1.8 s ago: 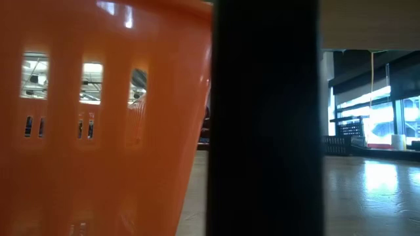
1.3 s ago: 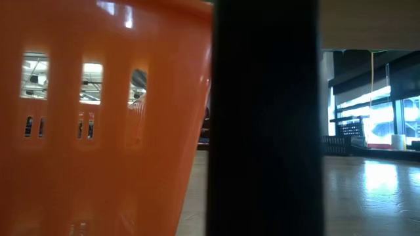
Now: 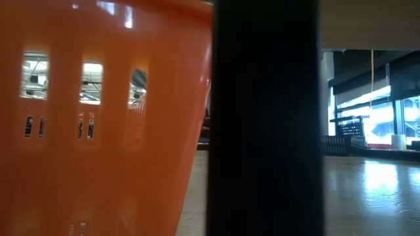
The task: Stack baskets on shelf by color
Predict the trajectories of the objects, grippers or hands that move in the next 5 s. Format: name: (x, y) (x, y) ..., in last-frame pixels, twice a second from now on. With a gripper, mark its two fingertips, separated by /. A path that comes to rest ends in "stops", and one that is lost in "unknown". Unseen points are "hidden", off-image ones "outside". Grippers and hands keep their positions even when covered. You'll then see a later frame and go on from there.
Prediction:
orange plastic basket: (98, 118) (98, 118) (98, 118) (98, 118) (98, 118) (98, 118) (94, 117) (60, 55) hidden hidden hidden
left gripper: outside outside outside outside outside (14, 119)/(31, 117) (21, 138)/(28, 137) outside outside outside outside

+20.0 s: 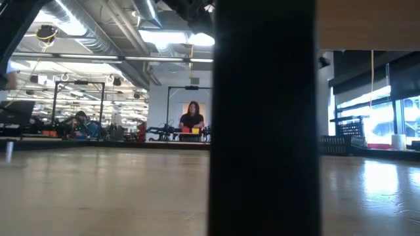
dark gray plastic basket: (337, 146) (337, 146) (337, 146) (337, 146) (337, 146) (337, 146) (337, 146) (337, 146) (338, 145) (338, 133) (323, 87)
right gripper: (299, 94)/(304, 94) (308, 97)/(313, 97) (325, 92)/(331, 92) (326, 111)/(334, 111) (328, 129)/(336, 129) (329, 133)/(338, 133) (332, 138)/(339, 139) (332, 138)/(339, 140) (335, 141)/(341, 143) (335, 134)/(338, 135) (312, 88)/(315, 89)

